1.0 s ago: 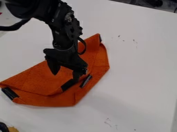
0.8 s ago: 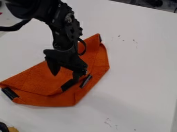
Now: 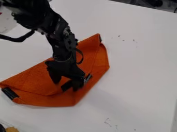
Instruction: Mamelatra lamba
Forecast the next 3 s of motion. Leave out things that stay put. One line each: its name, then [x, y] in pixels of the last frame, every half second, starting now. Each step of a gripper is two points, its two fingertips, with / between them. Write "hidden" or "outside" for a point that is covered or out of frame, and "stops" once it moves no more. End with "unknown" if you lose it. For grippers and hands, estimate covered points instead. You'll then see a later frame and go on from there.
orange cloth: [63, 78] [63, 78] [62, 78] [57, 73] [51, 68] [56, 68] [57, 68]
robot gripper: [56, 84]/[75, 91] [63, 89]/[69, 89] [61, 79]/[65, 78] [47, 60]/[51, 59] [33, 41]/[37, 40] [38, 45]/[41, 44] [30, 33]/[43, 38]

